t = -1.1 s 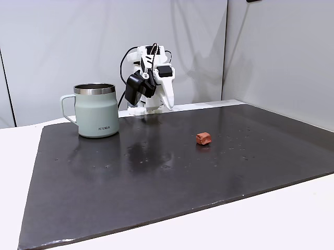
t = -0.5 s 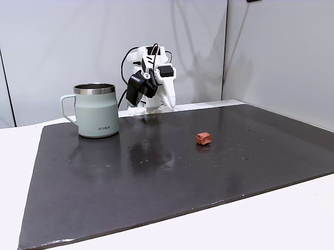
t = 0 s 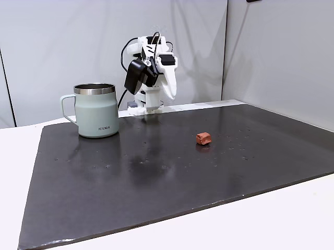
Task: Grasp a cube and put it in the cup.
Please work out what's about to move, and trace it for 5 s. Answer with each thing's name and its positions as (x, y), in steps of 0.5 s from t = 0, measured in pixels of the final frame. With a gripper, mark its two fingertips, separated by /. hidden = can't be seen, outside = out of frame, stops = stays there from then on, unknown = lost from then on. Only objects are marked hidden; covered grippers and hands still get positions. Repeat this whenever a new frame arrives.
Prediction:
small red cube: (204, 139) (204, 139) (204, 139) (204, 139) (204, 139) (202, 138) (200, 137) (197, 130) (194, 95) (175, 63) (144, 62)
white robot gripper: (174, 98)/(172, 99) (186, 95)/(183, 97) (196, 107)/(193, 108) (204, 116)/(198, 116) (212, 123)/(197, 121) (211, 130)/(196, 126) (207, 137)/(195, 130) (204, 135)/(194, 127) (201, 99)/(191, 94) (181, 64)/(173, 61) (148, 64)/(145, 61)

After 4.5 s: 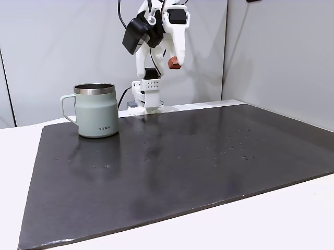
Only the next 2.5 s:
small red cube: (175, 63) (144, 62) (113, 62) (101, 65) (97, 72) (94, 83)
white robot gripper: (181, 64)/(173, 61) (148, 64)/(145, 61) (116, 65)/(117, 61) (103, 69)/(105, 64) (98, 75)/(101, 70) (93, 76)/(96, 75)

